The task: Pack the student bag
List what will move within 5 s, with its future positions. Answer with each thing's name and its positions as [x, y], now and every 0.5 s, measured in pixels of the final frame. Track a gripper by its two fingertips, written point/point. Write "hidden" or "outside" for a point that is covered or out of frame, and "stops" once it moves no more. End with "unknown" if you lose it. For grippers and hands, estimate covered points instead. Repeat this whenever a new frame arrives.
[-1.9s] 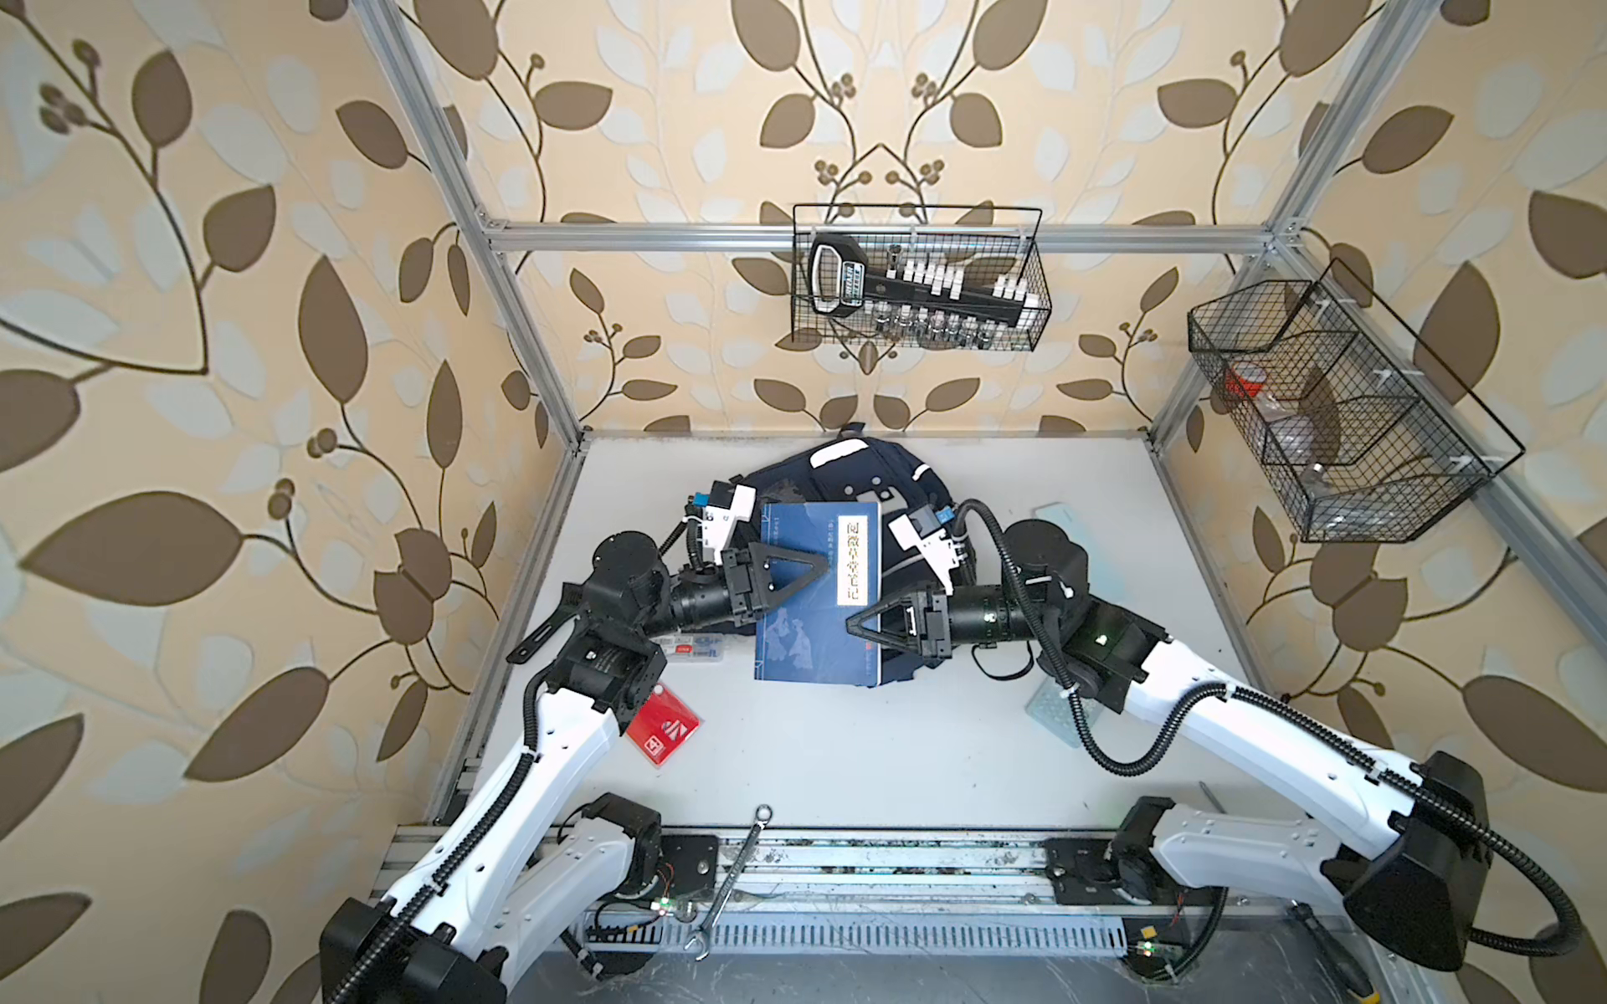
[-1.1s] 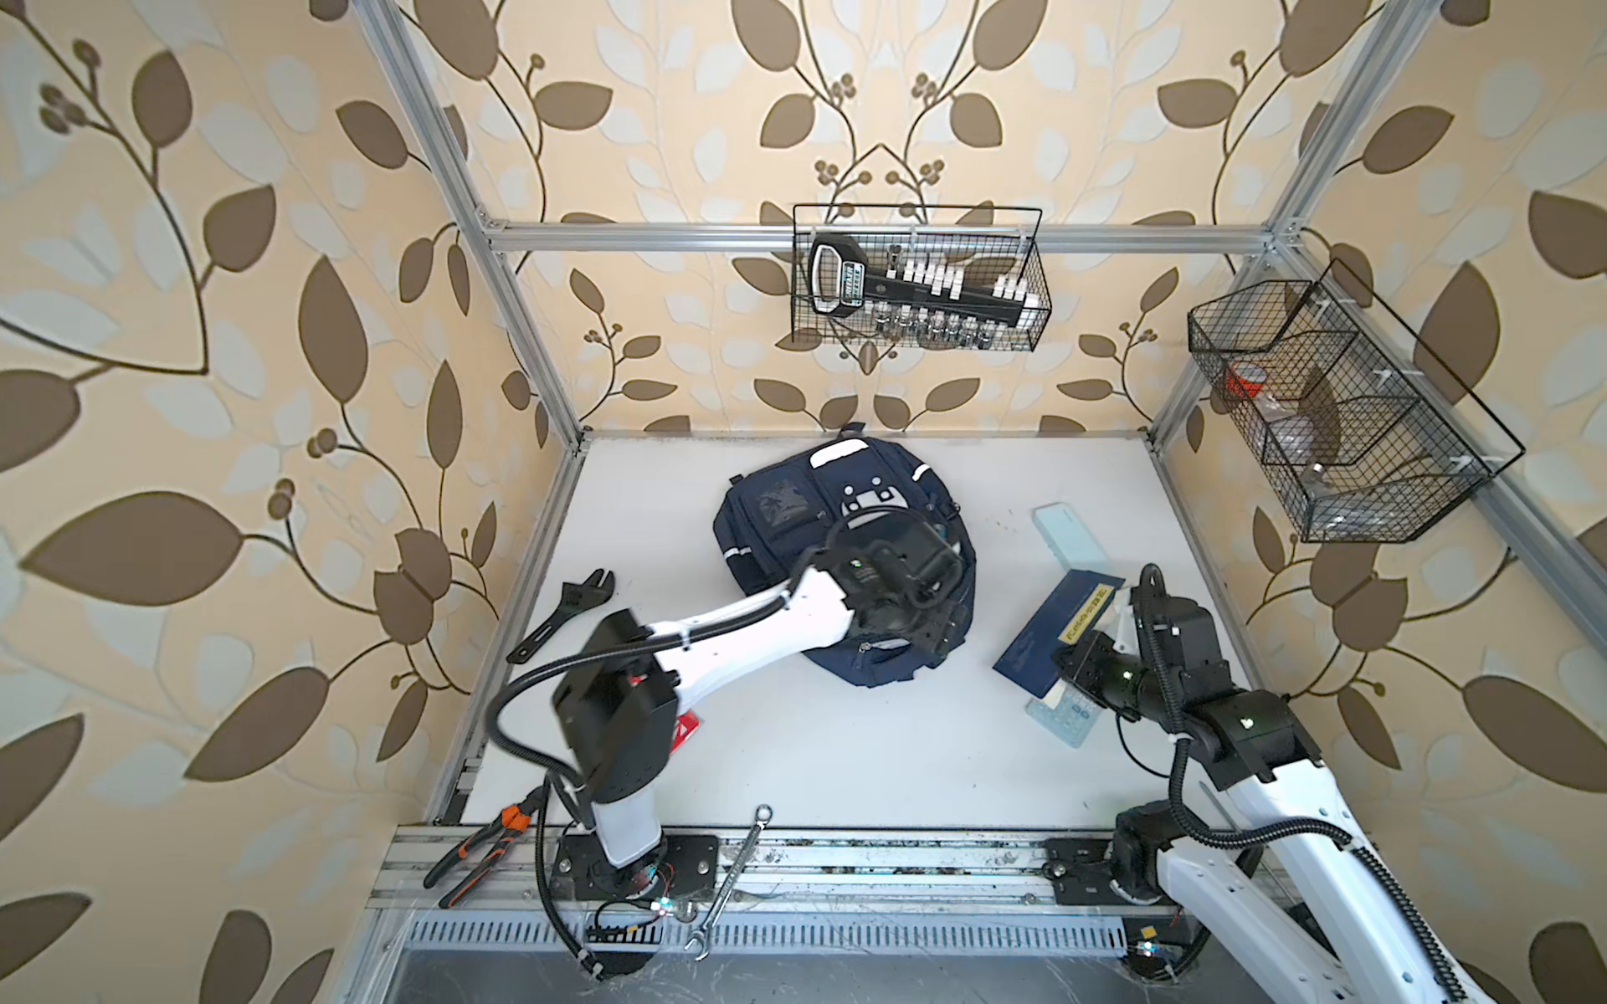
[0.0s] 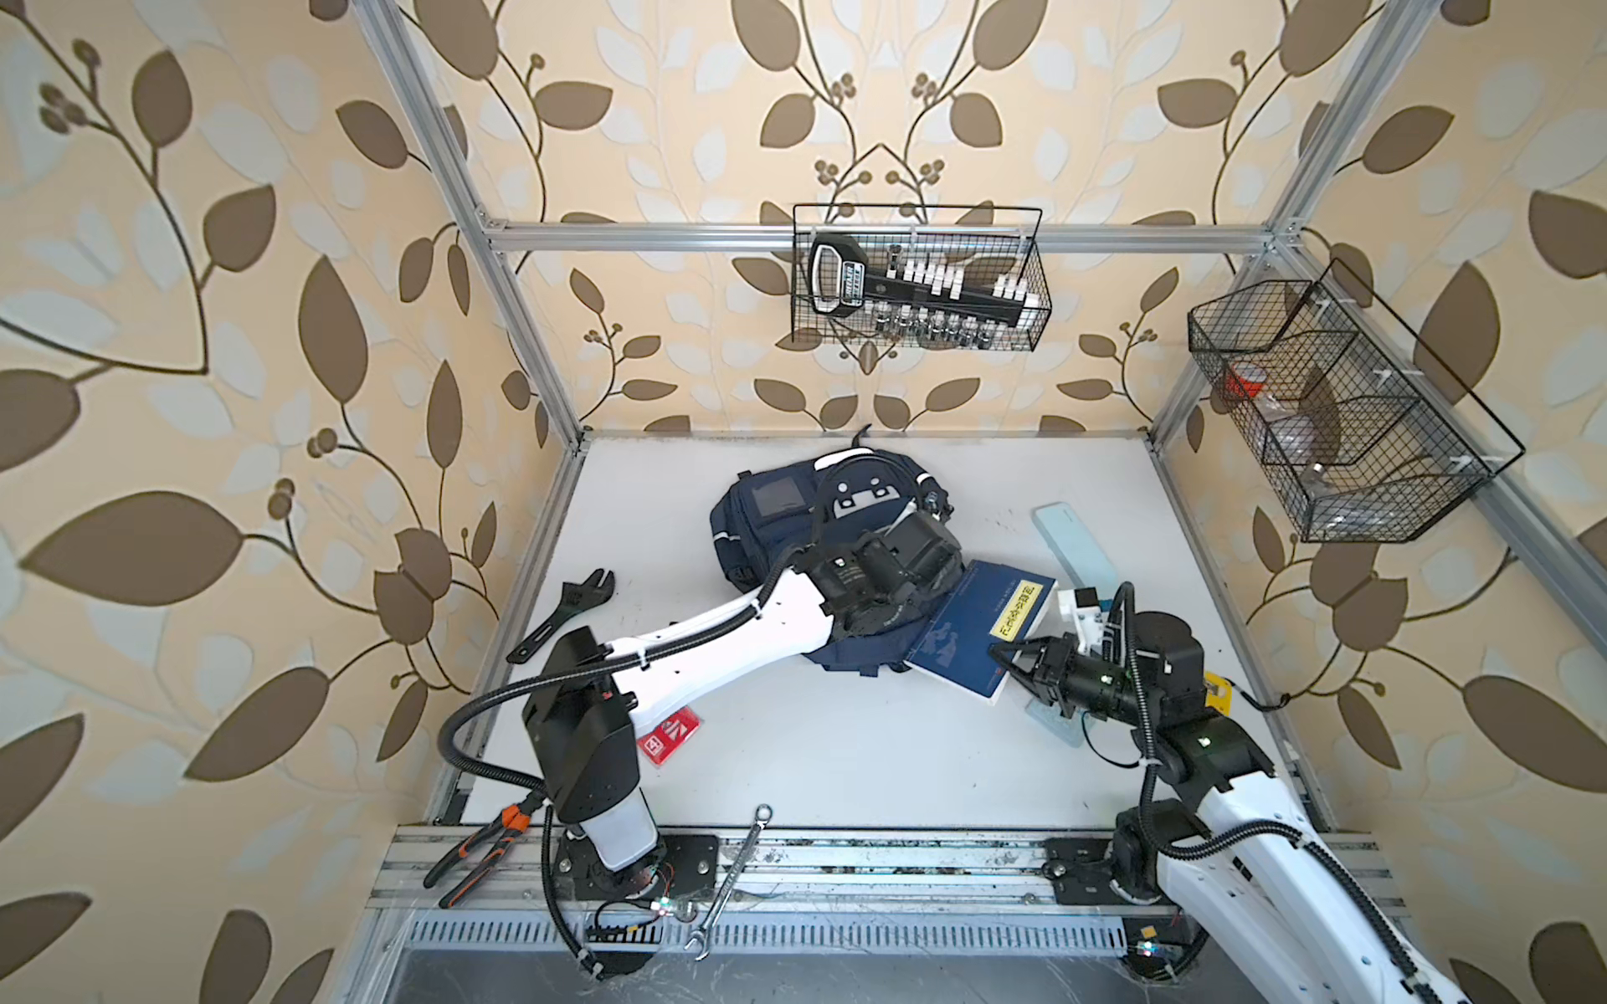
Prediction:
blue book with yellow label: [982, 627] [962, 613] [942, 598] [889, 587] hidden hidden hidden hidden hidden hidden hidden
robot's left gripper: [900, 558]/[902, 558] [909, 585]/[910, 586] [902, 583]/[903, 584] [922, 586]/[923, 587] [919, 587]/[920, 587] [867, 592]/[910, 586] [791, 683]/[821, 662] [806, 680]/[813, 673] [812, 670]/[812, 669] stops
robot's right gripper: [990, 652]/[991, 654] [924, 627]/[925, 630] [899, 596]/[900, 598] [895, 597]/[896, 599] [899, 604]/[924, 631] [961, 647]/[982, 655] [868, 716]/[911, 711] [827, 703]/[859, 700] [832, 674]/[860, 675] [846, 683]/[865, 682] [855, 689]/[857, 689]

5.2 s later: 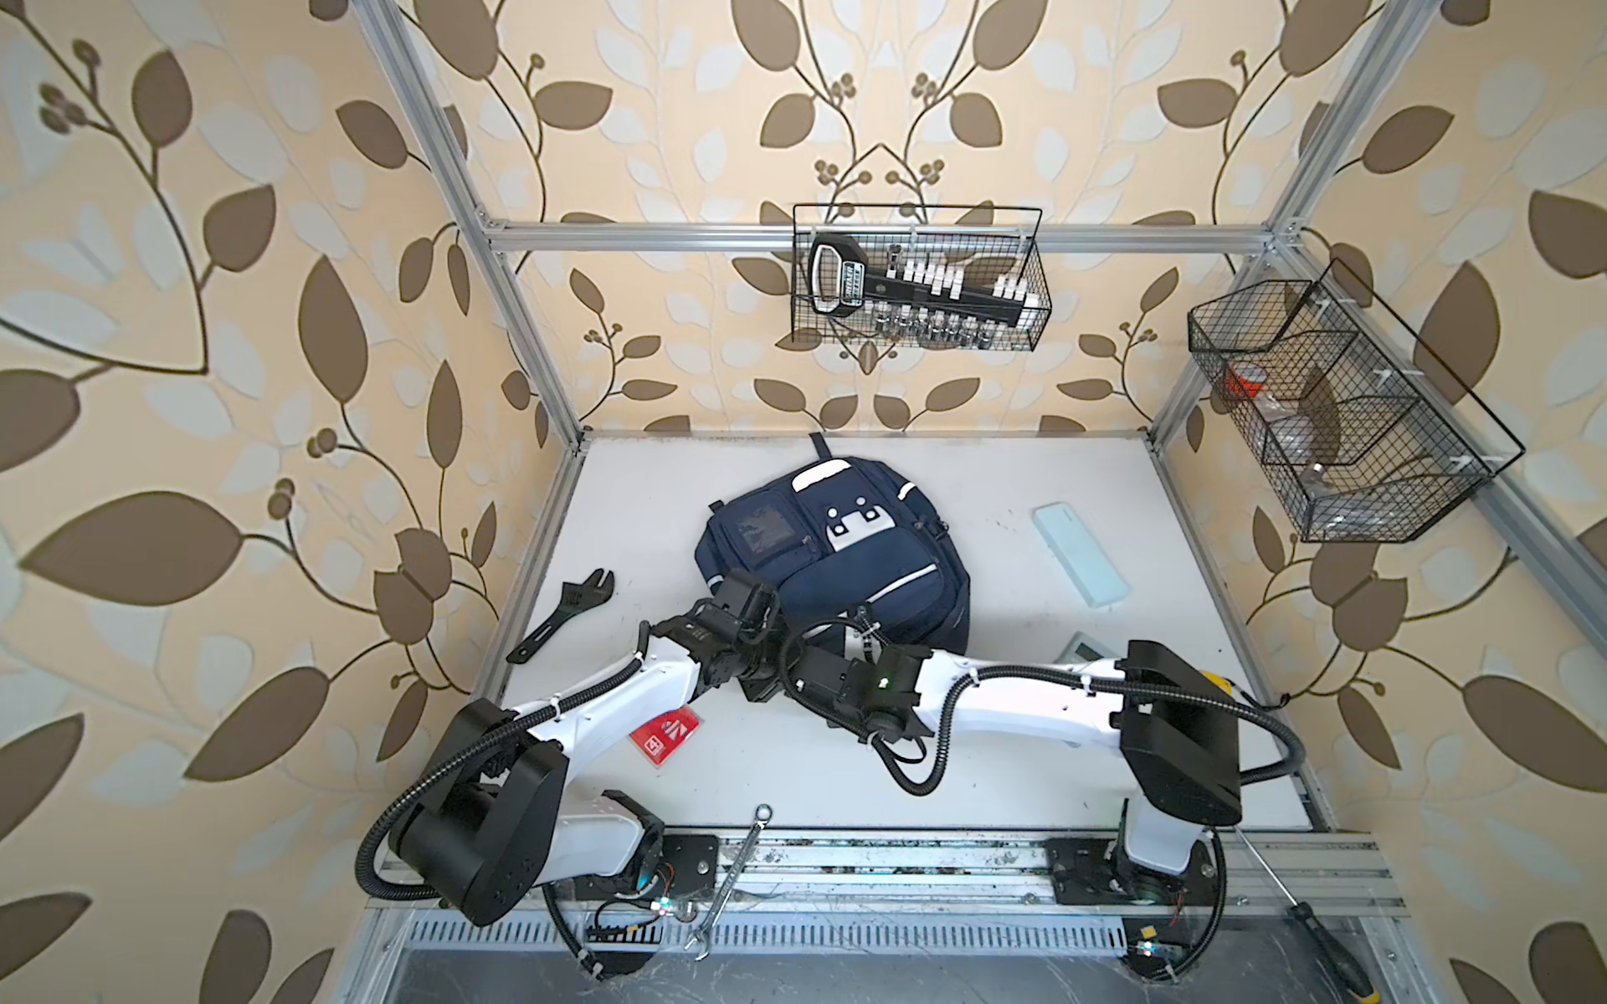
navy blue backpack: [836, 580] [834, 574] [868, 573] stops
robot's left gripper: [809, 666]/[810, 665] [779, 642]/[780, 641] [755, 616]/[773, 596] [794, 683]/[825, 651] [833, 685]/[860, 654] [848, 676]/[862, 659] [851, 668]/[852, 667] [809, 658]/[811, 656] [818, 688]/[850, 656] [843, 660]/[852, 649] [846, 646]/[846, 646]
robot's right gripper: [860, 688]/[862, 687] [932, 677]/[934, 677] [899, 695]/[901, 695] [888, 690]/[890, 689] [888, 687]/[890, 687] [885, 692]/[887, 692] [894, 692]/[896, 692] [936, 677]/[938, 677] [931, 678]/[933, 677] [932, 678]/[934, 677] [957, 646]/[959, 646]

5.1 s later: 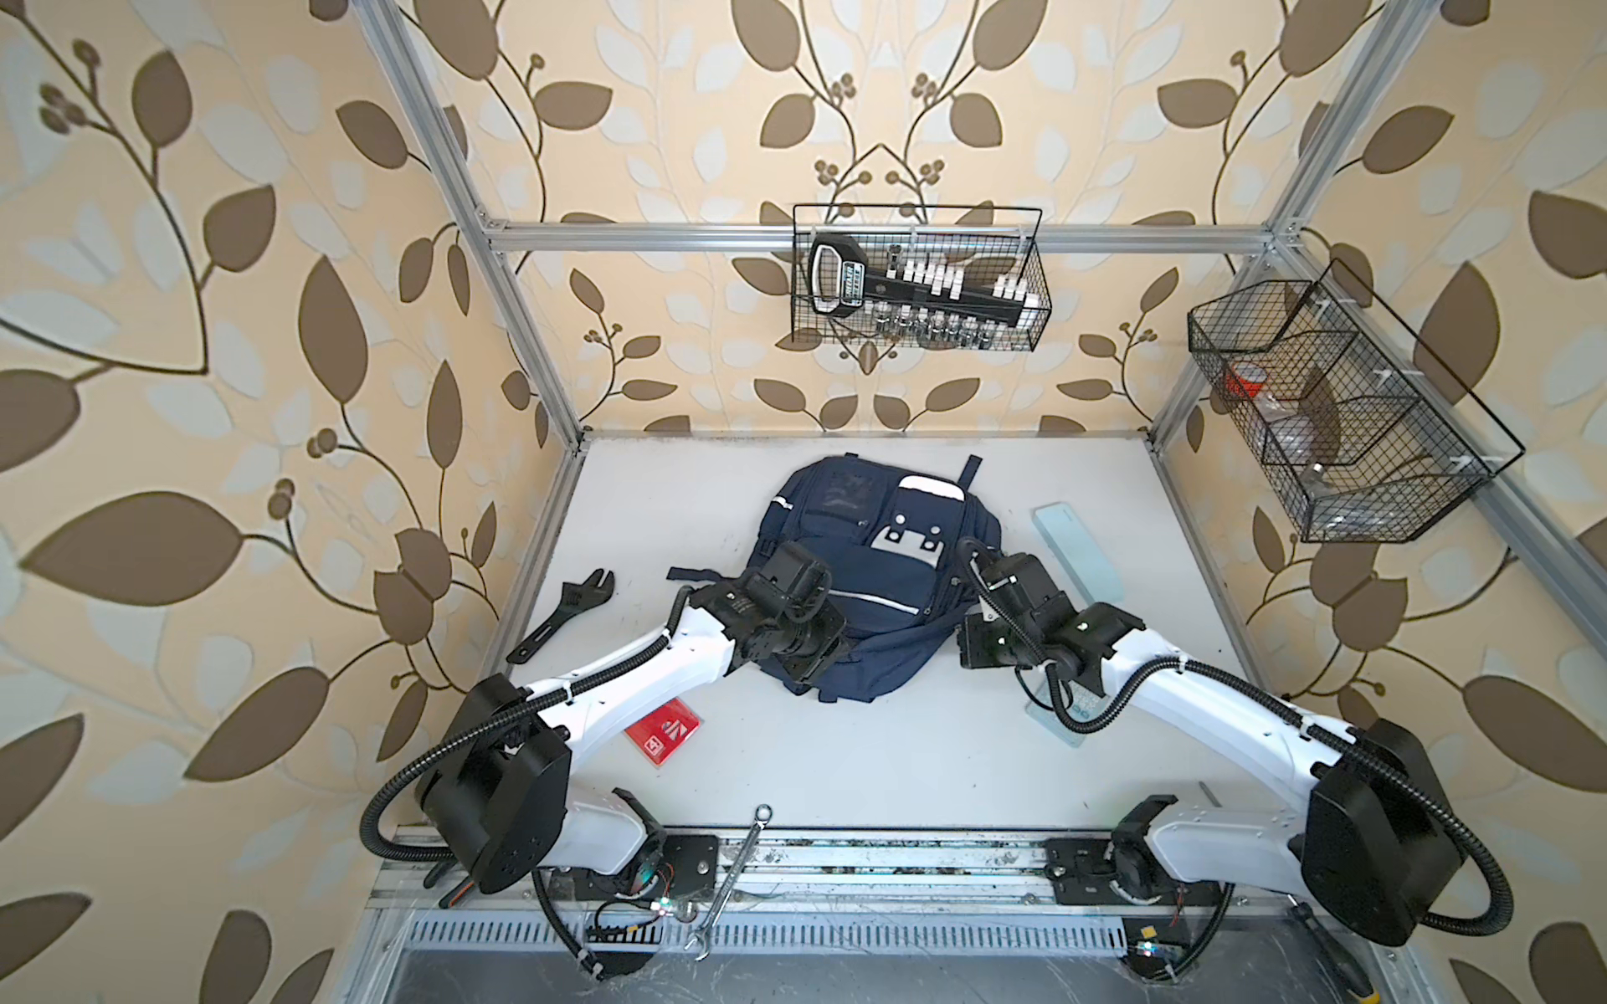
robot's left gripper: [846, 644]/[847, 644] [842, 648]/[843, 647] [852, 654]/[853, 653] [818, 645]/[852, 622] [783, 617]/[825, 596] [768, 643]/[811, 626] [788, 643]/[828, 626] [792, 644]/[832, 625] [804, 632]/[842, 607] [816, 624]/[853, 598] [816, 627]/[853, 600]
robot's right gripper: [963, 639]/[965, 639] [964, 637]/[966, 638] [1001, 607]/[1038, 613] [968, 629]/[1004, 637] [927, 610]/[961, 619] [939, 603]/[980, 612] [906, 598]/[941, 611] [897, 617]/[922, 629] [903, 625]/[920, 636] [894, 595]/[911, 609] [897, 607]/[903, 613]

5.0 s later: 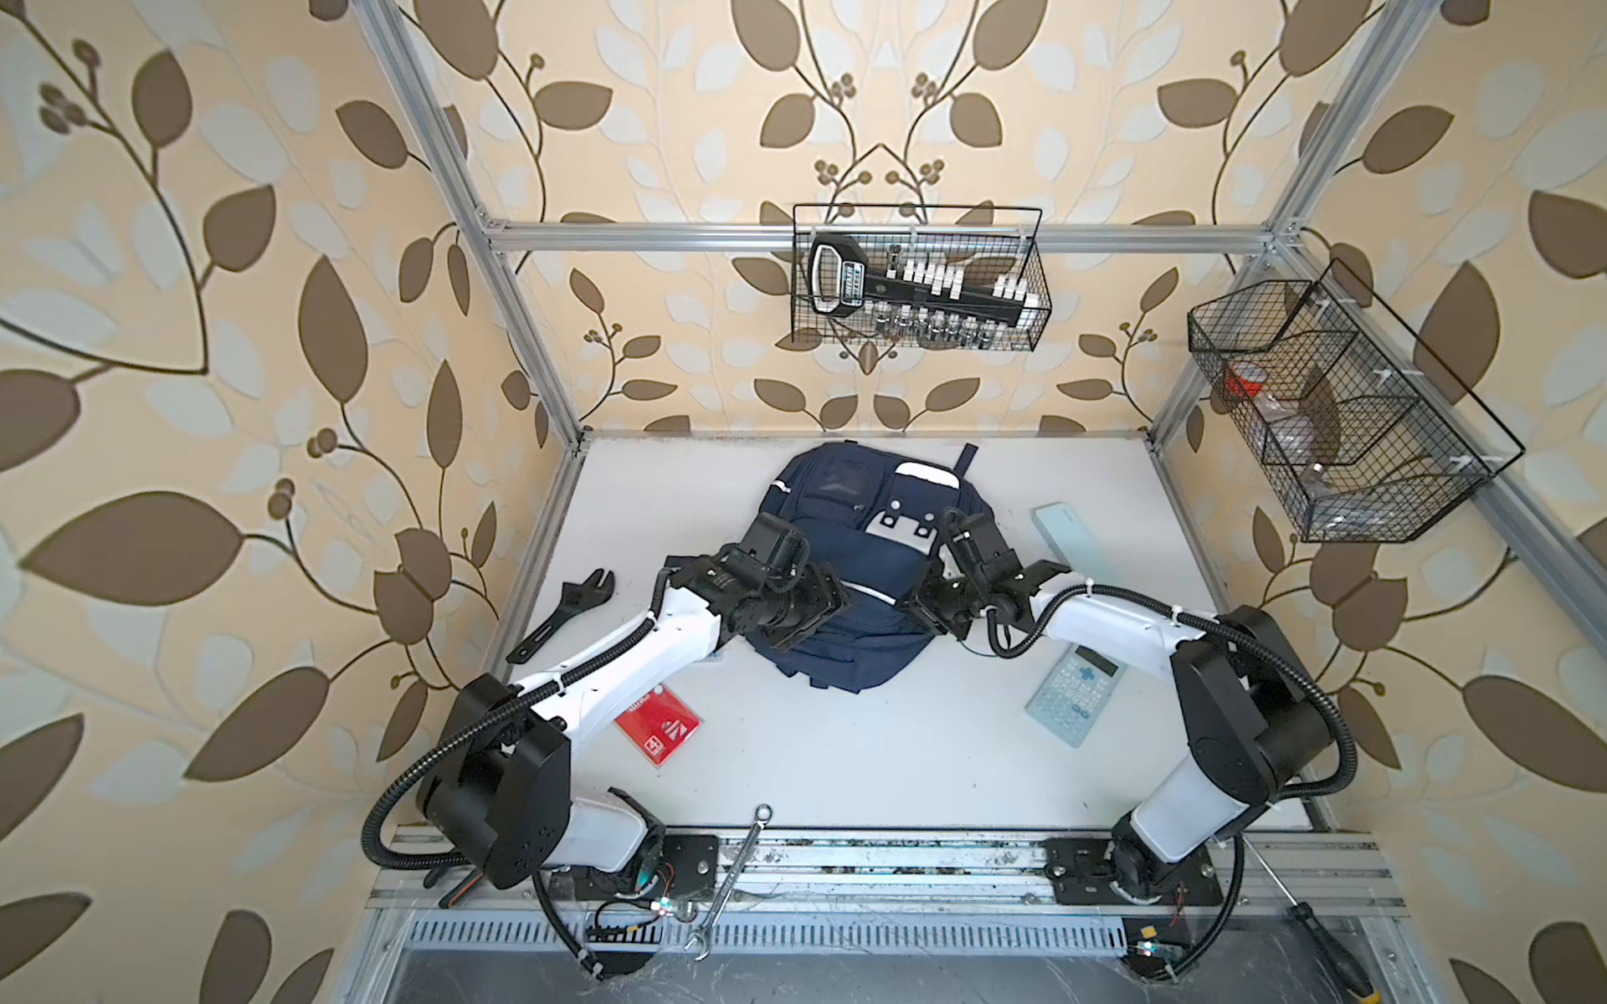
robot's left gripper: [816, 626]/[853, 600] [804, 609]/[845, 568] [825, 601]/[849, 563] [841, 578]/[841, 577] [830, 556]/[831, 555] stops
robot's right gripper: [896, 606]/[904, 614] [882, 568]/[884, 571] [877, 569]/[879, 571] [887, 575]/[889, 577] [942, 561]/[975, 567] [948, 595]/[972, 597] [942, 588]/[968, 586] [941, 588]/[950, 586] [953, 575]/[968, 573] [934, 580]/[956, 584] [930, 581]/[940, 584]

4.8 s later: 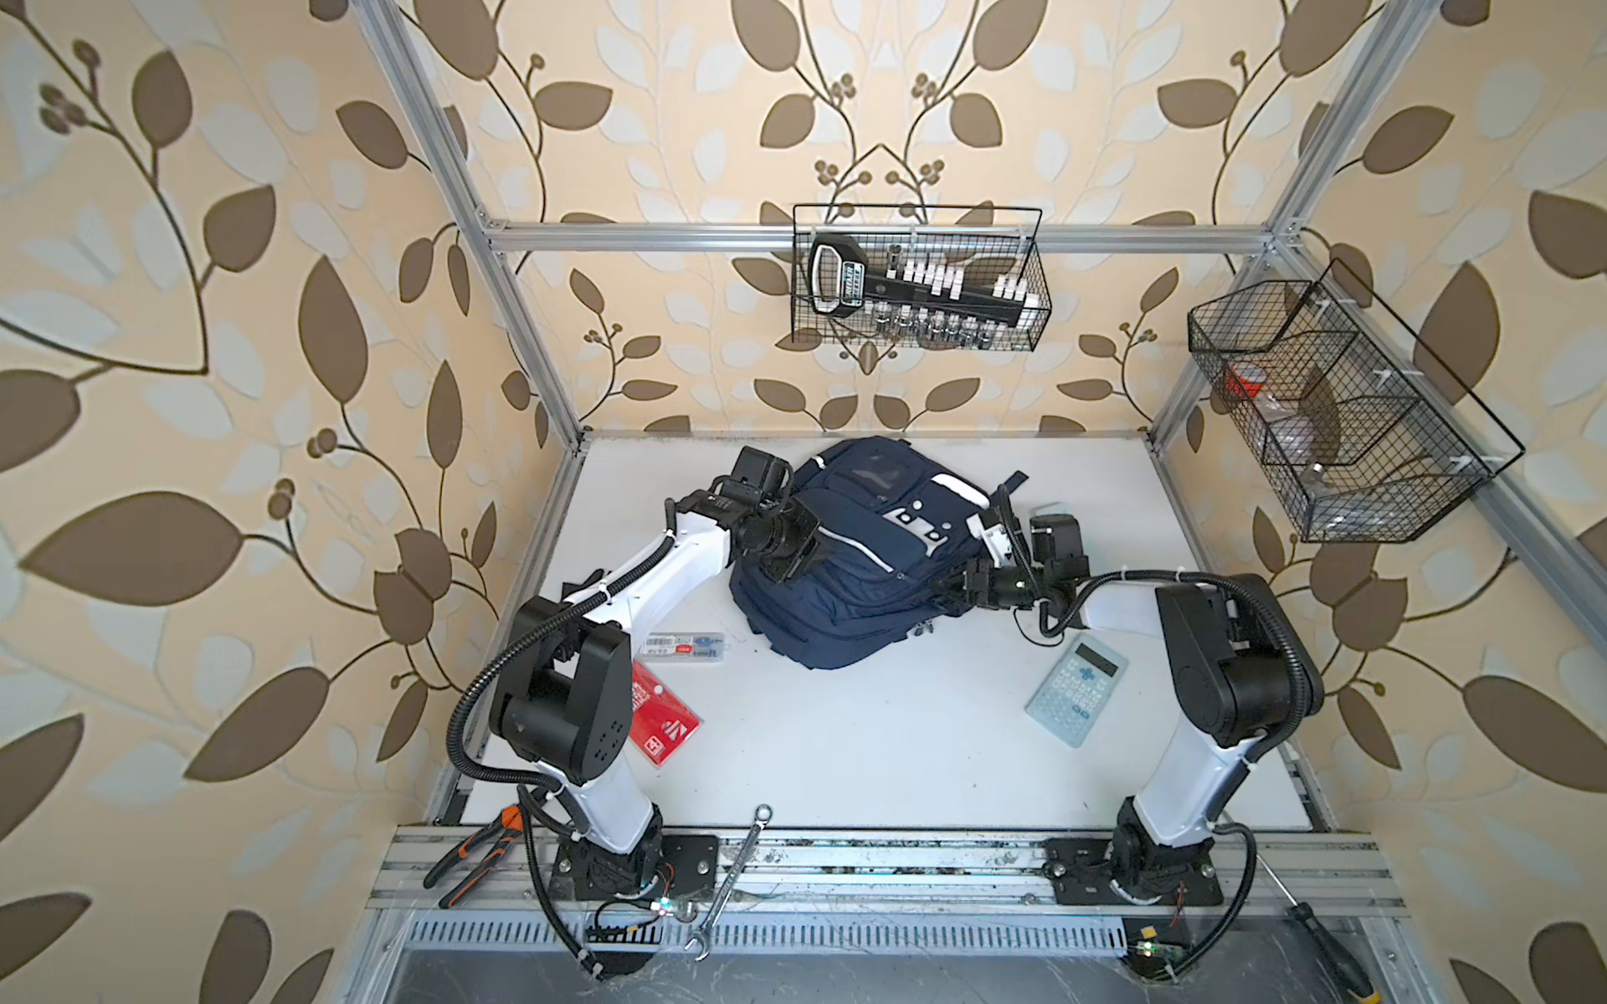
robot's left gripper: [833, 552]/[833, 551] [832, 552]/[833, 551] [832, 553]/[834, 552] [833, 553]/[834, 551] [833, 552]/[834, 551] [834, 556]/[834, 555] [837, 566]/[838, 565] [832, 575]/[837, 568] [810, 637]/[836, 622] [826, 643]/[848, 635] [833, 646]/[839, 644]
robot's right gripper: [929, 582]/[943, 586] [933, 592]/[939, 593] [938, 594]/[939, 594] [917, 599]/[929, 599] [920, 598]/[926, 598] [925, 612]/[929, 612] [847, 640]/[849, 641] [817, 637]/[826, 640] [866, 619]/[886, 631] [872, 629]/[889, 644] [880, 626]/[896, 641]

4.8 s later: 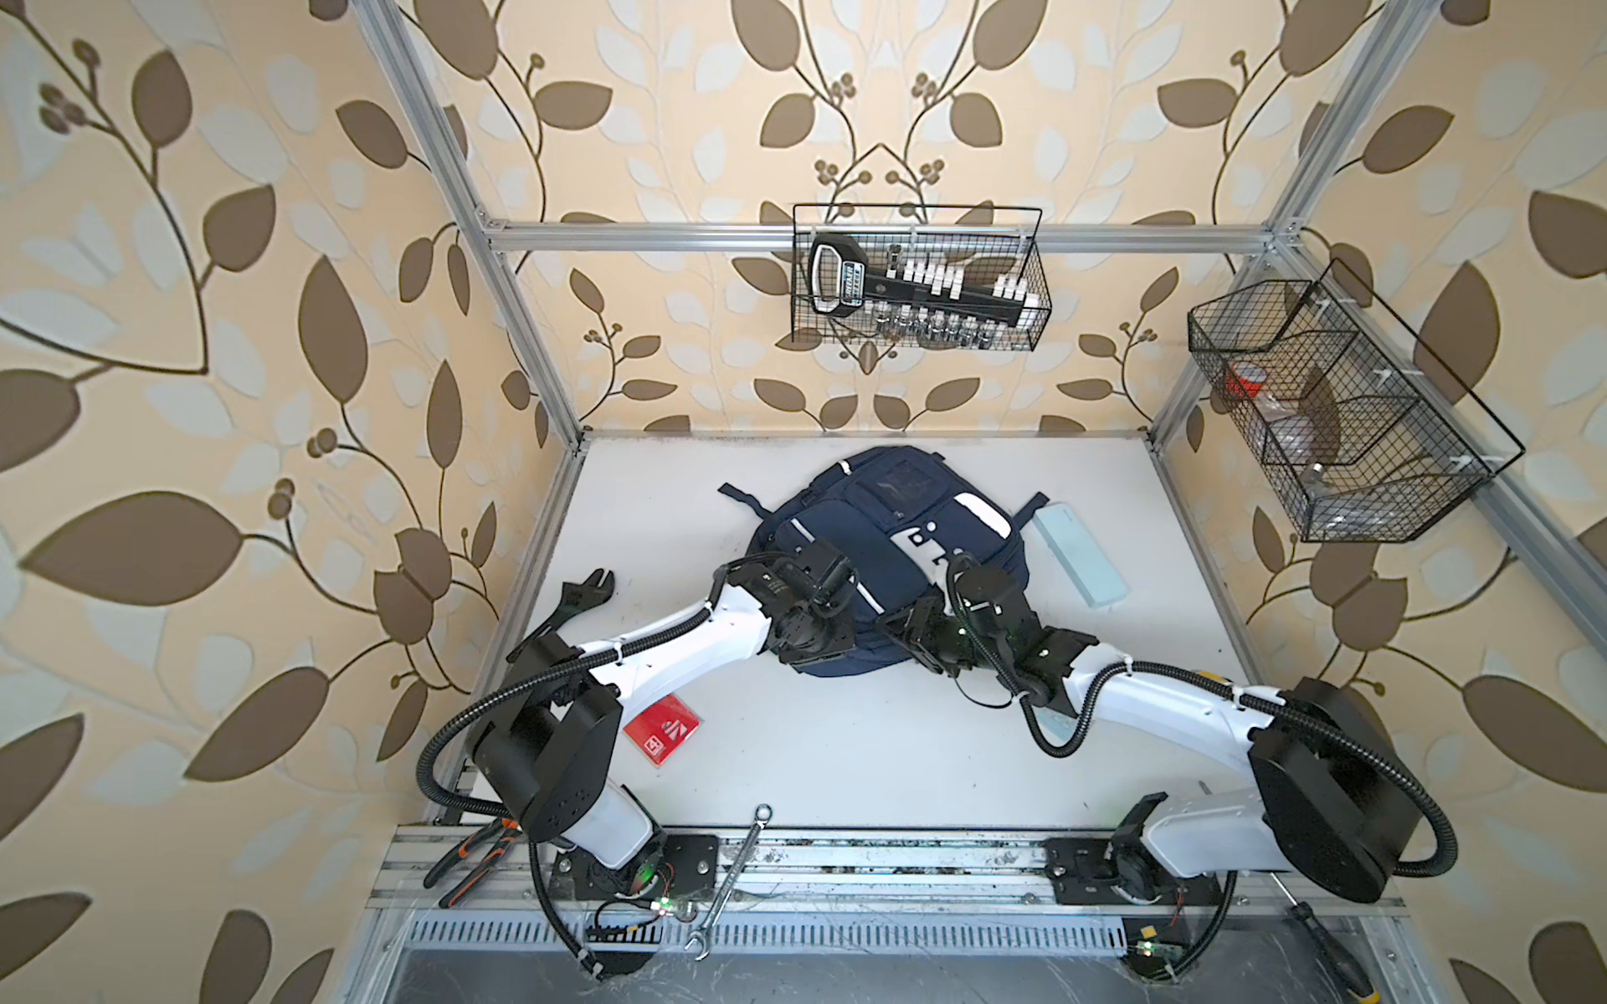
navy blue backpack: [881, 560] [881, 560] [881, 560] [881, 560] [881, 560] [881, 560] [882, 561] [884, 568] [886, 575] [912, 562] [927, 555]
robot's left gripper: [835, 647]/[842, 646] [810, 630]/[840, 626] [828, 630]/[846, 628] [821, 638]/[838, 636] [829, 640]/[830, 639] [830, 640]/[831, 639] [832, 637]/[833, 637] [820, 625]/[821, 625] [780, 580]/[781, 580] [704, 597]/[705, 596] [777, 599]/[812, 594]
robot's right gripper: [878, 624]/[893, 638] [884, 626]/[901, 642] [891, 623]/[907, 639] [895, 624]/[908, 637] [892, 622]/[913, 642] [864, 610]/[876, 624] [867, 615]/[874, 627] [886, 596]/[887, 598] [931, 584]/[932, 585] [998, 567]/[1000, 569] [973, 570]/[975, 572]

